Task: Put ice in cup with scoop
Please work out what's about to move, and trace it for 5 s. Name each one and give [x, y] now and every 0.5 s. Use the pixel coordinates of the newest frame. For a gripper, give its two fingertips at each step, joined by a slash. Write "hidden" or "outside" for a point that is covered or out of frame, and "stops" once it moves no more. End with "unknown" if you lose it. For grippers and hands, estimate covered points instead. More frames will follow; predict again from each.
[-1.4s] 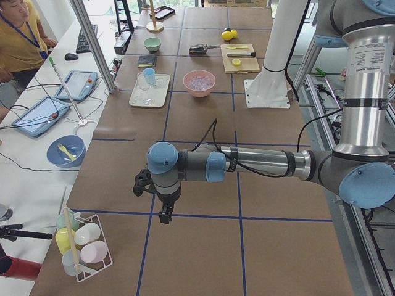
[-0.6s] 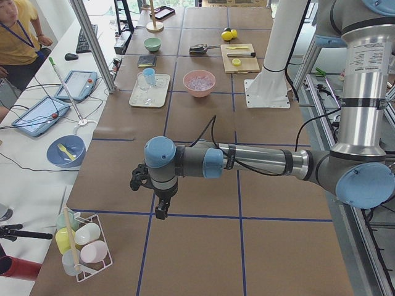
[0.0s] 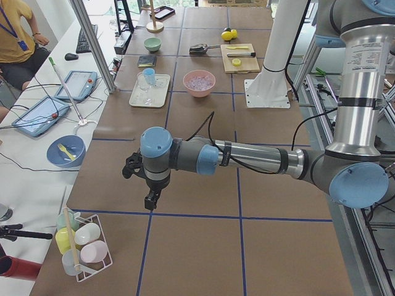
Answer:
robot's left gripper: [153, 206]/[164, 185] [139, 176]/[154, 161] [144, 147]/[161, 136] [161, 124]/[178, 119] [177, 116]/[192, 113] [186, 110]/[200, 109] [187, 104]/[201, 103] [188, 102]/[202, 100] [193, 98]/[207, 97] stops
robot's right gripper: [199, 7]/[198, 2] [196, 7]/[195, 2] [194, 9]/[193, 4] [194, 11]/[191, 6] [194, 18]/[192, 14] [195, 26]/[194, 21] [202, 38]/[202, 32] [208, 45]/[208, 39] [210, 46]/[210, 41] [210, 47]/[210, 41] [212, 50]/[212, 44]

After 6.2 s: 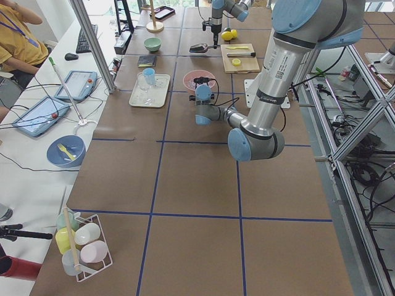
metal scoop: [201, 48] [200, 47] [200, 46] [204, 48] [204, 52] [205, 56] [205, 60] [206, 64] [206, 67] [206, 70] [204, 73]
robot's right gripper: [217, 50]/[217, 48] [216, 48]/[215, 47] [216, 45]/[214, 43] [219, 44]/[217, 42] [221, 41]/[219, 40] [219, 43]/[217, 41] [218, 47]/[215, 45] [218, 48]/[216, 47] [218, 48]/[215, 47] [218, 52]/[215, 50] [216, 56]/[213, 54]

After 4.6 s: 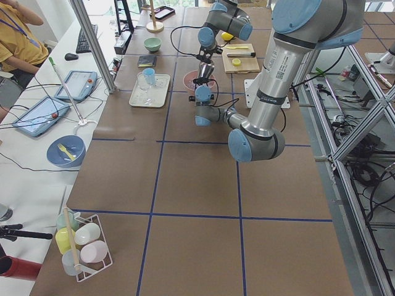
metal scoop: [206, 70] [204, 74] [203, 75] [202, 77] [202, 78] [201, 78] [201, 77] [201, 75] [198, 68] [190, 63] [174, 59]
robot's right gripper: [217, 52]/[214, 51] [215, 57]/[212, 55] [214, 61]/[211, 60] [213, 65]/[211, 64] [213, 67]/[210, 65] [212, 68]/[210, 66] [212, 70]/[209, 68] [213, 68]/[210, 67] [213, 65]/[211, 63] [208, 56]/[206, 55] [191, 48]/[190, 46]

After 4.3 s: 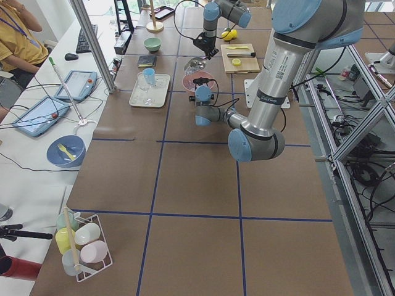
metal scoop: [196, 64] [180, 60] [163, 56] [158, 55] [158, 54] [159, 52] [159, 50] [159, 48] [157, 45] [156, 43] [164, 39]
robot's right gripper: [211, 60]/[209, 58] [198, 50]/[196, 48] [180, 47]/[178, 45] [174, 49]/[172, 47] [175, 45]/[173, 43] [176, 40]/[174, 39] [176, 37]/[173, 35] [175, 34]/[172, 33] [174, 34]/[172, 33] [176, 33]/[174, 32] [180, 31]/[180, 29]

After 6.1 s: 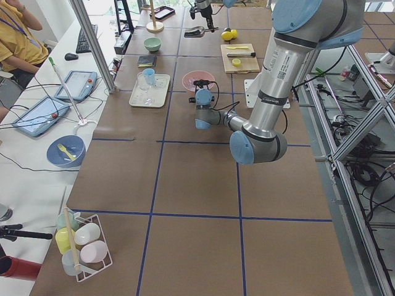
metal scoop: [196, 32] [198, 40] [201, 48] stops
robot's left gripper: [194, 100]/[208, 100] [194, 100]/[208, 100] [194, 100]/[208, 100] [194, 100]/[208, 100] [194, 100]/[208, 100] [193, 100]/[207, 99] [192, 100]/[206, 99] [191, 101]/[205, 100] [179, 107]/[193, 105] [161, 117]/[175, 112] [143, 142]/[159, 134]
robot's right gripper: [215, 33]/[215, 31] [218, 45]/[218, 43] [218, 51]/[218, 50] [217, 53]/[218, 50] [213, 52]/[215, 45] [199, 39]/[200, 33] [196, 20]/[194, 14] [206, 8]/[204, 3] stops

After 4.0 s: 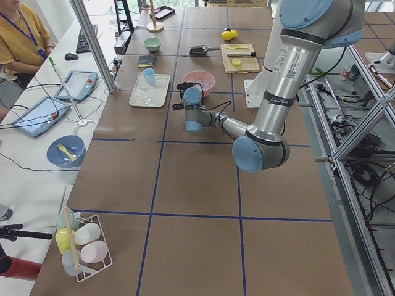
robot's left gripper: [178, 108]/[192, 105] [160, 118]/[174, 113] [142, 145]/[158, 136] [133, 177]/[148, 162] [139, 217]/[150, 195] [156, 232]/[163, 209] [157, 227]/[162, 204] [156, 224]/[161, 200] [156, 223]/[161, 199] [157, 221]/[162, 197] [158, 219]/[163, 195]

